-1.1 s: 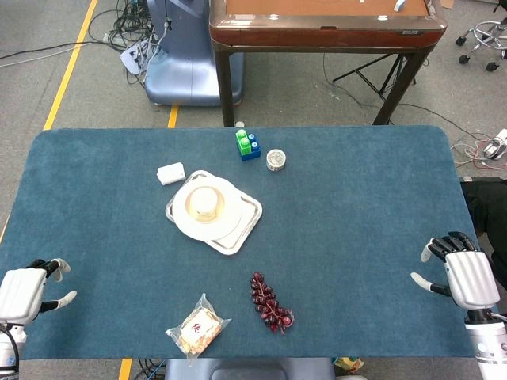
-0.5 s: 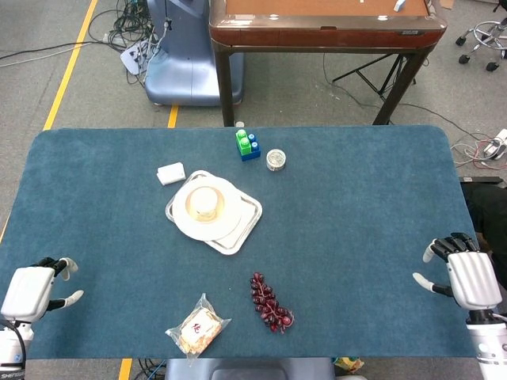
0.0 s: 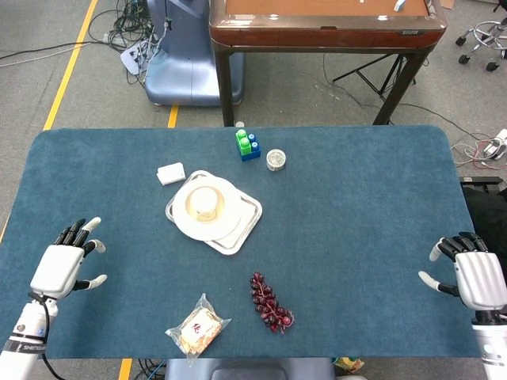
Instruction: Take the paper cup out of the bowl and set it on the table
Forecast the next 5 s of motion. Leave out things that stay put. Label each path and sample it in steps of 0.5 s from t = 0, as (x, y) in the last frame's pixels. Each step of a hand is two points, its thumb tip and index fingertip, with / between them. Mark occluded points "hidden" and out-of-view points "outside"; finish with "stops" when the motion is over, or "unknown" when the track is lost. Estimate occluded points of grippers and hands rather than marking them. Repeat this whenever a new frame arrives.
white paper cup: (205, 203) (205, 203) (205, 203) (205, 203) (205, 203) (205, 203) (205, 203) (205, 203) (204, 203) (201, 202) (195, 197)
left hand: (106, 276)/(103, 250) (138, 251)/(138, 223) (172, 235)/(173, 207) (190, 228)/(193, 202) (194, 222)/(196, 200) (198, 218)/(200, 200) (200, 217)/(202, 202) (200, 214)/(199, 205) (200, 214)/(199, 207) (201, 214)/(200, 208) (195, 211)/(194, 204)
right hand: (420, 272)/(432, 259) (426, 270)/(438, 256) (431, 269)/(444, 255) (438, 267)/(452, 254) stops

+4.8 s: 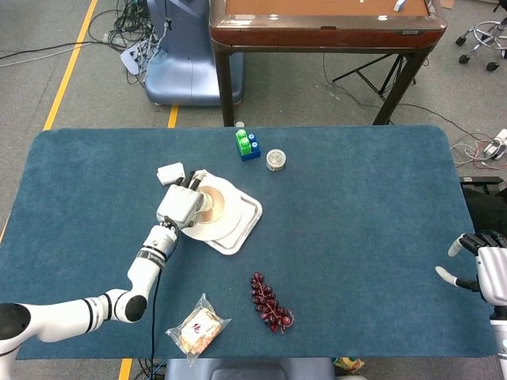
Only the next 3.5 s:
white paper cup: (200, 200) (188, 192) (160, 194) (137, 201) (129, 212) stops
left hand: (200, 213)/(199, 207) (189, 207)/(188, 199) (162, 209)/(160, 201) (140, 215)/(138, 208) (132, 225)/(131, 218) (131, 228)/(131, 220) (119, 230)/(122, 205) (90, 250)/(93, 218)

